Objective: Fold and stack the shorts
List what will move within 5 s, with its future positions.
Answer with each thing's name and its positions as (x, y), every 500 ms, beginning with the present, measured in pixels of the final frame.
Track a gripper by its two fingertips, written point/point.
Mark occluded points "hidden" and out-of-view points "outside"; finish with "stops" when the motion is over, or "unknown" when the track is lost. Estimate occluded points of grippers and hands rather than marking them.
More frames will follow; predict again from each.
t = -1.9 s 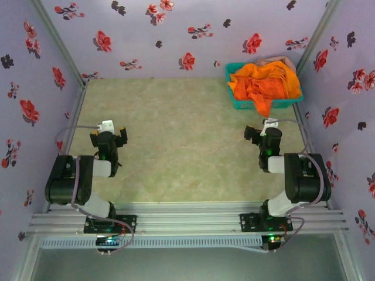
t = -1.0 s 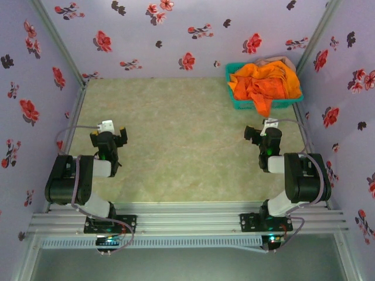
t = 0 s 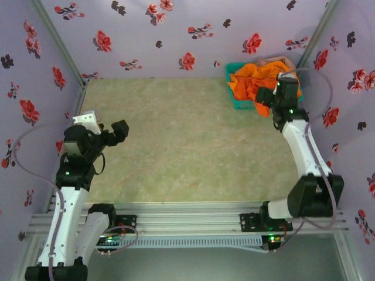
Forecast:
red-orange drawstring shorts: (260, 91) (259, 90) (258, 88) (258, 87) (258, 78) (246, 78) (206, 114) (181, 135) stops
robot's left gripper: (103, 124)/(123, 120) (116, 142)/(134, 141) (118, 146)/(136, 145) (118, 146)/(136, 145) (118, 146)/(136, 145) (118, 146)/(136, 145) (117, 143)/(134, 141) (134, 144)/(149, 140) (165, 145)/(181, 146) (170, 140)/(181, 140) (176, 138)/(178, 138)
robot's right gripper: (263, 92)/(283, 97) (254, 96)/(269, 99) (253, 96)/(258, 97) (259, 78)/(259, 78) (269, 49)/(269, 50) (254, 25)/(254, 26) (172, 96)/(189, 93) (201, 119)/(221, 116) (207, 152)/(225, 152) (195, 146)/(209, 147) (192, 141)/(203, 143)

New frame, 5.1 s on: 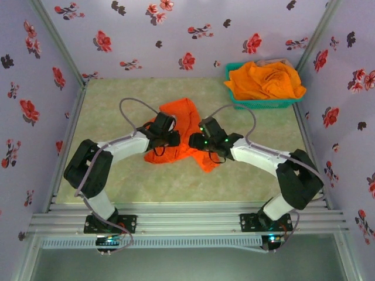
red-orange drawstring shorts: (180, 135) (182, 132) (193, 122) (197, 119) (190, 127) (184, 136) (180, 140) (180, 140) (180, 140) (186, 135) (194, 125)
robot's left gripper: (176, 139)/(178, 139) (164, 125)/(164, 125) (138, 123)/(138, 123) (129, 144)/(130, 144) (116, 137)/(132, 130) (147, 139)/(165, 139) (176, 115)/(196, 121) (191, 114)/(209, 121) (200, 125)/(206, 127) (196, 105)/(196, 105) (170, 81)/(170, 81)
robot's right gripper: (192, 141)/(201, 143) (203, 131)/(204, 131) (232, 62)/(232, 62) (155, 83)/(156, 83) (167, 101)/(185, 95) (232, 140)/(250, 145) (239, 136)/(249, 147) (239, 143)/(245, 152) (240, 145)/(240, 145) (248, 128)/(248, 128) (253, 102)/(253, 102)

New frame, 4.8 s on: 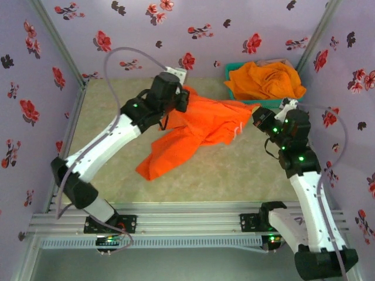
red-orange drawstring shorts: (195, 128) (193, 121) (189, 126) (185, 131) (185, 131) (185, 131) (186, 129) (187, 127) (187, 129) (186, 134) (185, 139)
robot's left gripper: (183, 91)/(183, 91) (156, 71)/(157, 72) (151, 61)/(163, 60) (123, 96)/(146, 92) (129, 164)/(147, 156) (132, 164)/(149, 154) (133, 167)/(147, 156) (143, 169)/(147, 166) (129, 123)/(129, 123) (123, 128)/(138, 118) (122, 165)/(136, 153)
robot's right gripper: (256, 109)/(256, 109) (245, 98)/(246, 98) (222, 82)/(233, 89) (222, 115)/(239, 121) (230, 137)/(242, 144) (228, 135)/(234, 142) (231, 140)/(231, 140) (232, 137)/(232, 137) (241, 135)/(241, 136) (244, 145)/(245, 145) (240, 148)/(241, 149)

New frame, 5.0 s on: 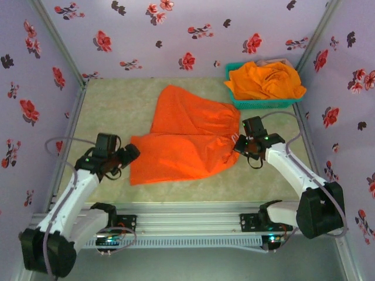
red-orange drawstring shorts: (185, 139) (185, 139) (185, 139) (185, 139) (184, 139) (184, 138) (184, 138) (184, 138) (178, 126) (158, 82) (143, 79)
robot's left gripper: (122, 164)/(136, 153) (126, 187)/(137, 178) (132, 185)/(138, 180) (133, 165)/(133, 165) (119, 135)/(122, 132) (131, 183)/(140, 175) (131, 184)/(140, 177) (139, 177)/(139, 177) (128, 144)/(128, 144) (86, 61)/(86, 61) (39, 43)/(39, 43)
robot's right gripper: (240, 148)/(241, 149) (241, 149)/(241, 149) (241, 150)/(241, 150) (241, 149)/(241, 149) (233, 121)/(234, 122) (233, 144)/(234, 144) (234, 145)/(235, 145) (235, 147)/(235, 147) (232, 133)/(232, 133) (205, 49)/(205, 49) (211, 32)/(211, 32)

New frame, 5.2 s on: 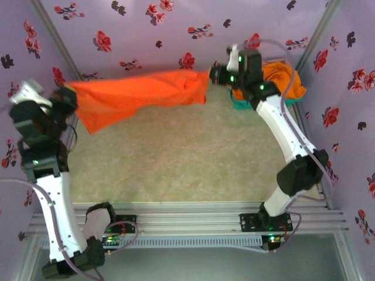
red-orange drawstring shorts: (141, 94) (162, 129) (165, 143) (162, 146) (163, 145) (169, 141) stops
robot's left gripper: (68, 86)/(68, 86) (100, 155)/(100, 155) (87, 160)/(97, 143) (105, 149)/(111, 132) (132, 148)/(142, 133) (126, 122)/(138, 109) (132, 109)/(144, 97) (129, 118)/(139, 105) (116, 114)/(128, 101) (131, 146)/(144, 134) (129, 148)/(142, 136)
robot's right gripper: (210, 71)/(211, 71) (218, 146)/(218, 146) (219, 173)/(229, 174) (194, 133)/(213, 134) (195, 120)/(212, 124) (201, 105)/(218, 110) (183, 100)/(201, 102) (192, 133)/(210, 135) (201, 141)/(219, 145) (196, 117)/(213, 122) (194, 104)/(210, 109)

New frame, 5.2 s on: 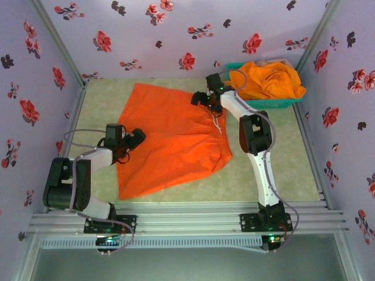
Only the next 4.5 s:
robot's left gripper: (129, 147)/(142, 135) (127, 139)/(140, 127) (116, 131)/(129, 118) (115, 177)/(129, 161) (118, 194)/(128, 182) (122, 198)/(128, 189) (125, 191)/(126, 190) (126, 181)/(126, 181) (127, 180)/(127, 180) (120, 170)/(121, 170)
robot's right gripper: (195, 103)/(211, 109) (198, 97)/(214, 103) (186, 81)/(204, 85) (203, 101)/(223, 103) (220, 120)/(240, 124) (222, 126)/(241, 131) (226, 137)/(243, 143) (226, 152)/(237, 161) (224, 155)/(229, 159) (226, 150)/(227, 150)

